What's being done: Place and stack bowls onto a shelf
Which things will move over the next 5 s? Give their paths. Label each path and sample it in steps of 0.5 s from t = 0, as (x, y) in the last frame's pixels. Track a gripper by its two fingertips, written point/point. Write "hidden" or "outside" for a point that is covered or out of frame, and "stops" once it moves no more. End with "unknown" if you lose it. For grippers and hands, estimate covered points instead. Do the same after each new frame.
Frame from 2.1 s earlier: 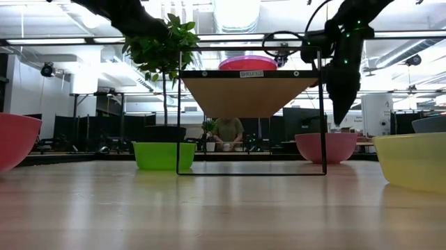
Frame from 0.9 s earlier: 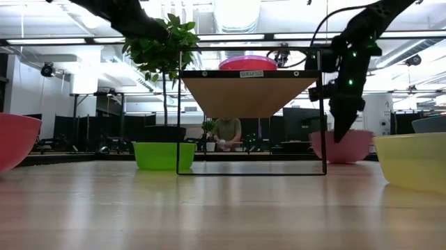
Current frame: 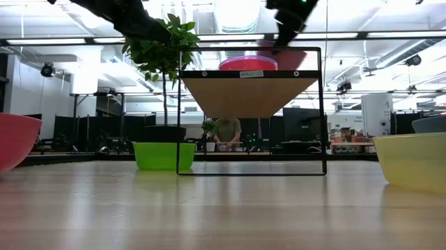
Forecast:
pink bowl: (282, 57) (245, 56) (242, 62) (241, 66) (240, 66) (240, 66) hidden hidden (233, 75) stops
robot's left gripper: (170, 38)/(169, 36) (170, 39)/(169, 37) (170, 39)/(169, 37) (170, 39)/(169, 37) (170, 39)/(169, 37) (170, 40)/(168, 38) (170, 39)/(169, 37) (170, 40)/(169, 38) (170, 39)/(169, 37) (156, 57)/(154, 51) (70, 64)/(69, 53)
robot's right gripper: (273, 52)/(273, 52) (243, 53)/(243, 53) (242, 57)/(242, 57) (241, 56)/(241, 56) (227, 30)/(227, 32) (223, 53)/(223, 53) (229, 61)/(229, 61) (252, 53)/(252, 53) (262, 56)/(262, 56) (275, 17)/(275, 17) outside

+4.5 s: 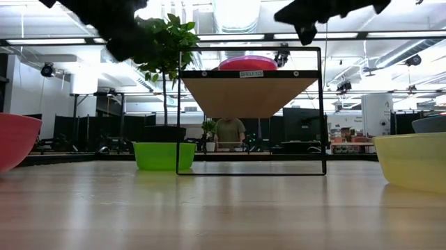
green bowl: (164, 156) (164, 156) (164, 156) (164, 156) (164, 156) (160, 156) (144, 149) (152, 120) (186, 86) (219, 52) (241, 37)
robot's left gripper: (156, 57)/(154, 51) (70, 64)/(69, 53) (72, 85)/(66, 77) (137, 95)/(129, 100) (152, 134)/(147, 140) (147, 147)/(144, 152) (142, 151)/(142, 151) (142, 107)/(142, 107) (169, 27)/(169, 27) outside (242, 30)/(242, 30)
robot's right gripper: (275, 17)/(275, 17) outside outside outside outside outside outside outside outside outside outside

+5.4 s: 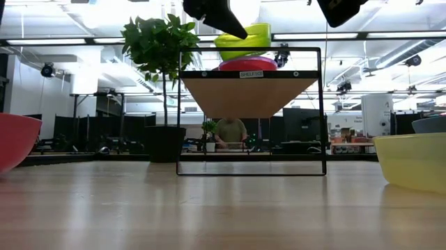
green bowl: (242, 44) (246, 51) (246, 51) (246, 52) (246, 62) (247, 66) stops
gray bowl: (442, 139) (442, 139) (442, 139) (442, 139) (442, 139) (442, 139) (442, 139) (442, 139) (442, 139) (439, 137) (433, 135)
robot's left gripper: (243, 34)/(243, 34) (243, 35)/(242, 36) (243, 8)/(243, 7) (254, 26)/(255, 25) (248, 41)/(249, 40) (214, 23)/(214, 21) (163, 29)/(161, 26) (159, 32)/(157, 30) (155, 38)/(153, 36) stops
robot's right gripper: outside outside outside outside outside outside outside (416, 56)/(416, 56) (443, 82)/outside (441, 125)/outside (445, 123)/(445, 123)

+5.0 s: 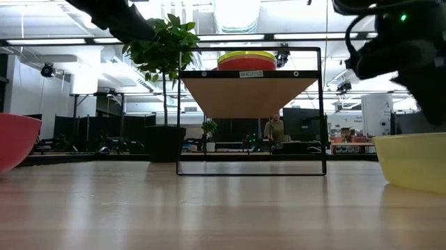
gray bowl: (433, 135) (363, 80) (286, 32) (235, 34) (235, 55) (236, 60) (236, 61) (235, 67) (233, 74) stops
robot's left gripper: (155, 38)/(153, 36) (158, 34)/(156, 32) (158, 34)/(156, 32) (158, 34)/(156, 32) (158, 34)/(156, 32) (158, 34)/(156, 32) (158, 34)/(156, 32) (158, 34)/(156, 32) (157, 35)/(155, 33) (153, 42)/(152, 38) (116, 56)/(116, 50)
robot's right gripper: (445, 123)/(445, 123) (346, 65)/(346, 65) (282, 27)/(282, 27) (242, 30)/(242, 30) (241, 50)/(241, 50) (241, 42)/(240, 42) (212, 24)/(212, 25) (212, 57)/(212, 57) (219, 33)/(219, 33) outside outside

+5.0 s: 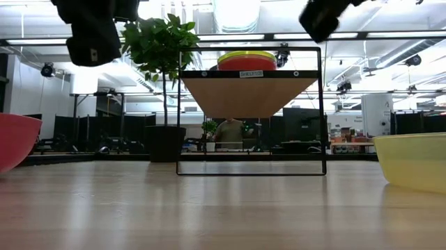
yellow bowl: (422, 162) (422, 162) (422, 162) (422, 162) (417, 151) (337, 22) hidden (244, 27) (247, 45) (247, 61) (247, 61)
robot's left gripper: (116, 56)/(116, 50) (132, 64)/(131, 58) (152, 52)/(152, 50) (149, 45)/(149, 44) (151, 44)/(151, 43) (159, 23)/(158, 24) (144, 12)/(144, 12) (141, 6)/(140, 6) stops
robot's right gripper: outside (431, 23)/(431, 23) outside/(444, 86) (426, 144)/(427, 143) outside outside outside (249, 17)/(249, 17) (251, 21)/(251, 23) (238, 12)/(239, 15) outside

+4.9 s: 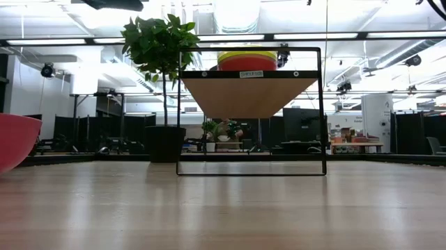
coral red bowl: (10, 142) (10, 142) (10, 142) (10, 142) (10, 142) (10, 142) (20, 111) (32, 72) (78, 45) (174, 37) (231, 42)
robot's left gripper: (141, 7)/(140, 6) (127, 48)/(125, 44) (121, 31)/(118, 25) (45, 69)/(41, 64) outside outside outside outside outside outside (227, 39)/(227, 39)
robot's right gripper: outside outside outside (301, 3)/(296, 7) (298, 4)/(294, 8) (298, 4)/(294, 8) (298, 4)/(294, 8) (298, 4)/(294, 7) outside outside outside

